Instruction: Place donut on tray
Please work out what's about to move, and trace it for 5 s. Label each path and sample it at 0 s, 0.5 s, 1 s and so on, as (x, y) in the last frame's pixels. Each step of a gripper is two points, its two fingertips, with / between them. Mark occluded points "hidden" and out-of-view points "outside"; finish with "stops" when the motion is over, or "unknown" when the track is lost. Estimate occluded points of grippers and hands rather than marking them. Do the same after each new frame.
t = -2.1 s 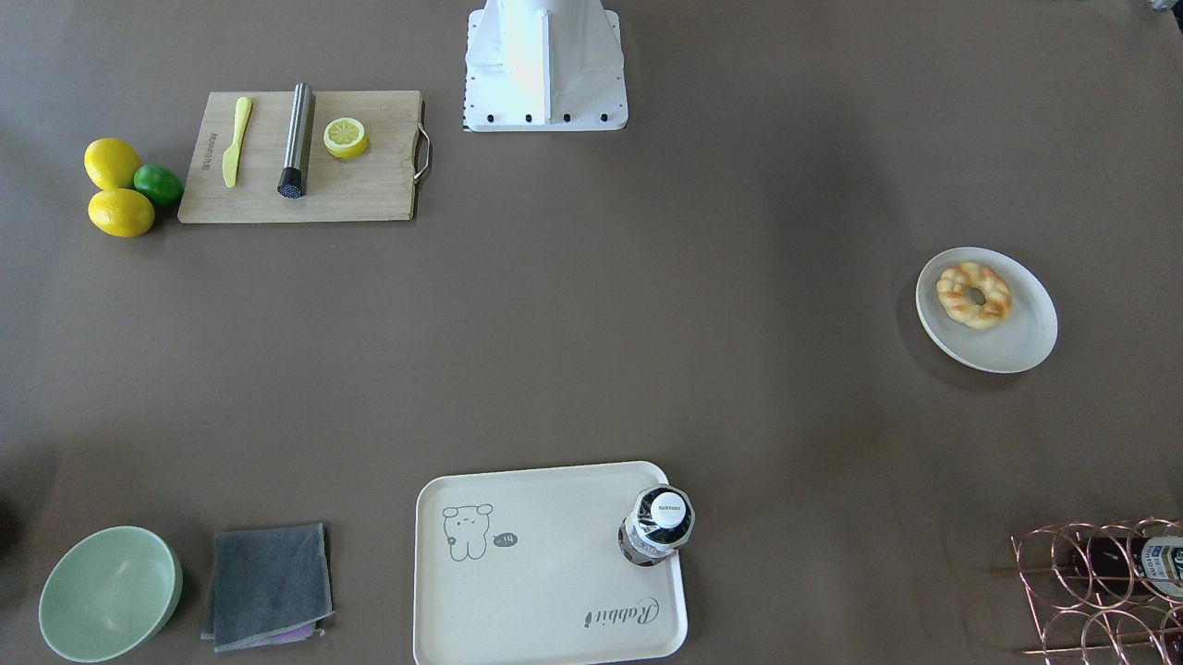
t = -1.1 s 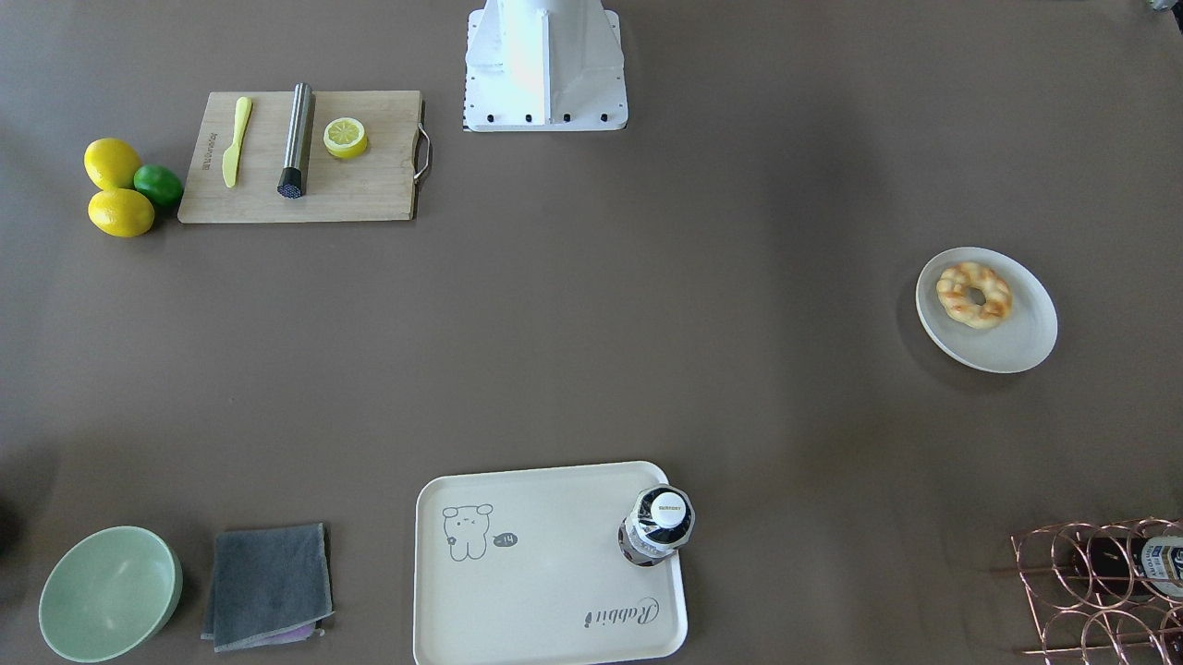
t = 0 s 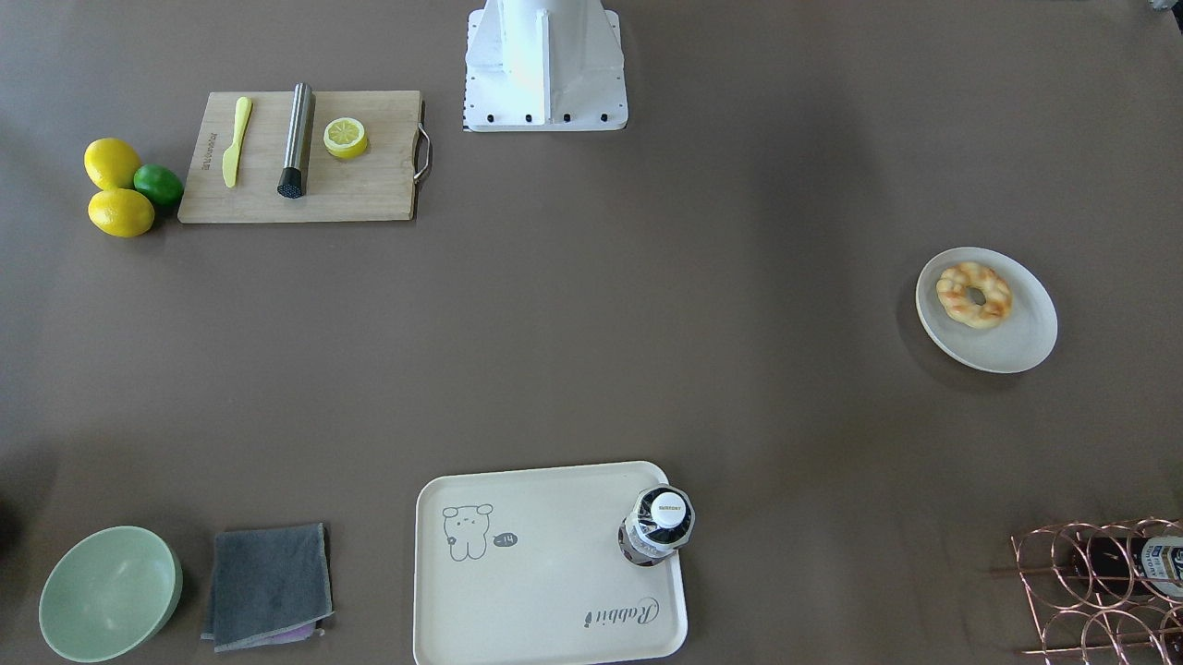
robot's left gripper: outside outside outside outside/(1144, 257) (1117, 295)/(1061, 282) (1087, 305)/(1038, 293) (1072, 320)/(1034, 310) (1065, 320)/(1038, 314) (1059, 320)/(1042, 316) (1055, 319)/(1045, 316) (1042, 317)/(1041, 317)

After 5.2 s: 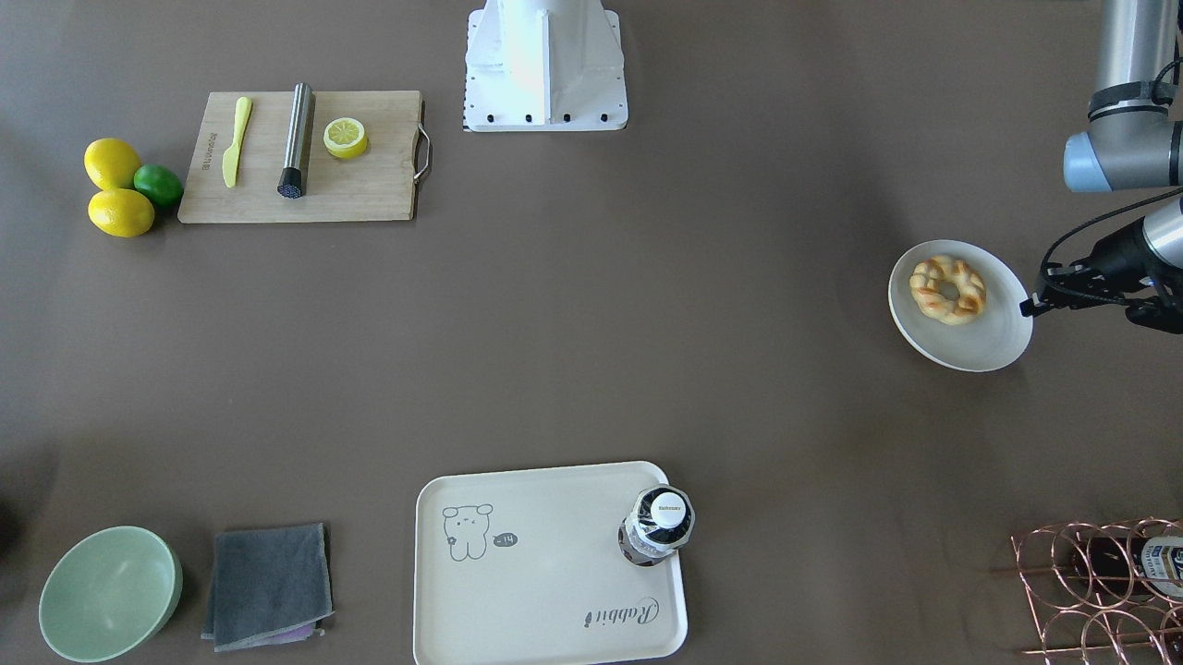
white round plate: (961, 305) (876, 323) (790, 342) (682, 324) (568, 297) (536, 284) (517, 273) (503, 266) (500, 265) (496, 264) (486, 280)
golden twisted donut: (948, 290) (864, 308) (779, 325) (683, 314) (585, 296) (554, 285) (535, 274) (523, 268) (520, 266) (516, 264) (503, 280)
robot's left gripper: (1027, 312)/(1026, 312) (981, 325)/(980, 325) (867, 326)/(866, 326) (731, 303)/(730, 303) (649, 268)/(647, 269) (603, 252)/(602, 253) (596, 247)/(594, 247) (590, 240)/(589, 240) (588, 239)/(587, 239) (584, 237)/(582, 237) (598, 233)/(563, 236)
robot's right gripper: outside outside (14, 331)/outside (180, 321)/(116, 337) (325, 302)/(262, 321) (432, 267)/(376, 284) (454, 251)/(403, 266) (446, 253)/(407, 263) (419, 250)/(415, 251) stops

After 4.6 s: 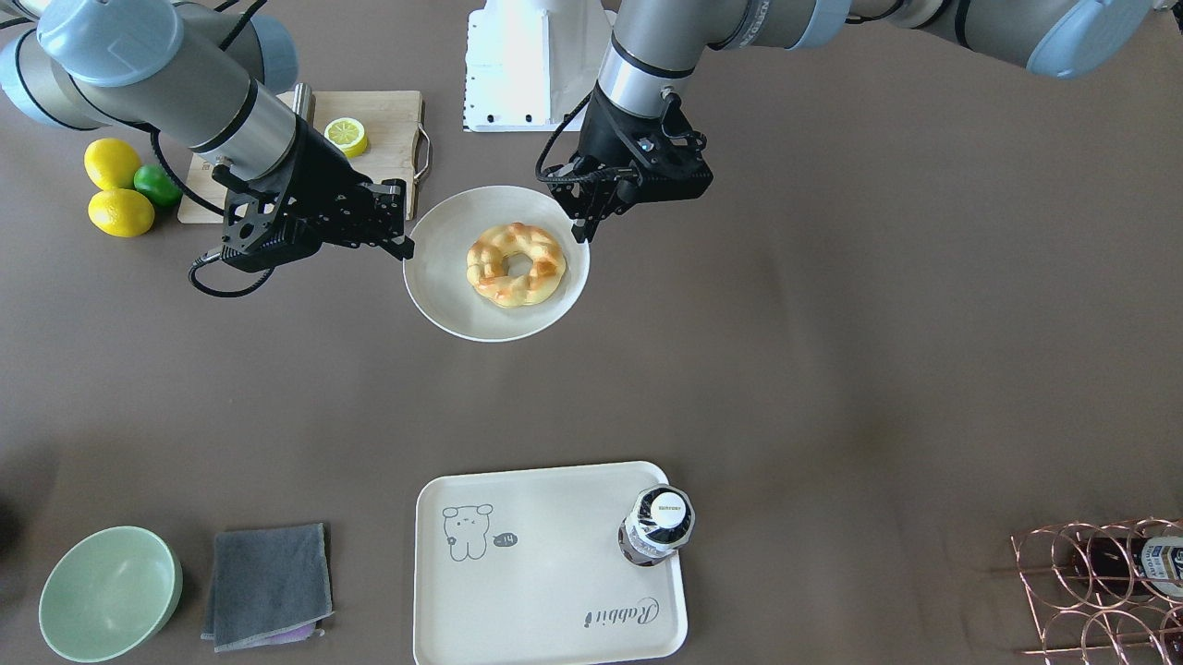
white round plate: (495, 264) (484, 282) (473, 299) (462, 317) (470, 384) (478, 452) (486, 520) (508, 546) (523, 565) (518, 572) (514, 576)
golden twisted donut: (516, 264) (502, 282) (488, 299) (474, 317) (480, 382) (488, 449) (495, 516) (516, 544) (531, 564) (525, 574) (521, 580)
robot's left gripper: (583, 236)/(581, 237) (602, 232)/(561, 236) (624, 224)/(557, 230) (638, 220)/(570, 226) (672, 215)/(605, 222) (704, 207)/(640, 214) (716, 207)/(653, 216) (719, 214)/(656, 224) (720, 216)/(658, 227) (720, 217)/(657, 227) (746, 222)/(680, 233)
robot's right gripper: (417, 250)/(415, 250) (414, 248)/(413, 248) (398, 262)/(396, 262) (384, 304)/(382, 304) (384, 415)/(382, 415) (403, 480)/(401, 480) (447, 495)/(445, 494) (462, 500)/(460, 499) (461, 520)/(460, 519) (482, 526)/(455, 508) (489, 525)/(418, 500)

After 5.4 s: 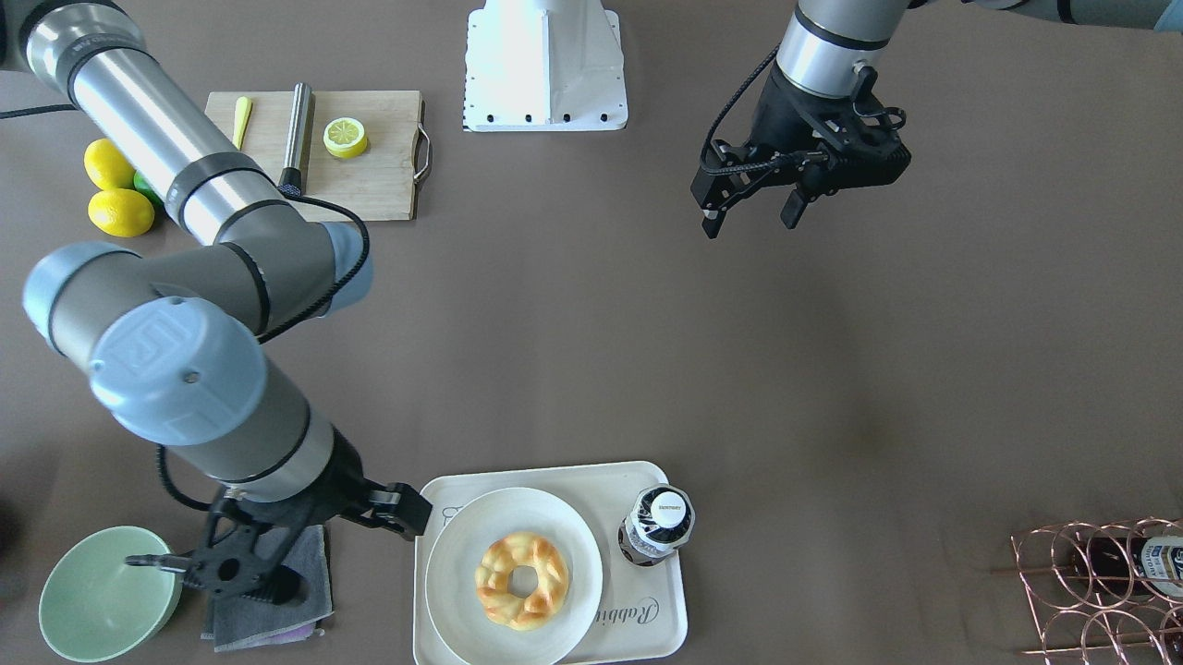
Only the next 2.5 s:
robot's left gripper: (815, 230)/(738, 233) (997, 257)/(905, 250) (1136, 234)/(1045, 225) (1174, 216)/(1096, 207) stops
robot's right gripper: (338, 514)/(254, 506) (69, 488)/outside outside outside outside outside

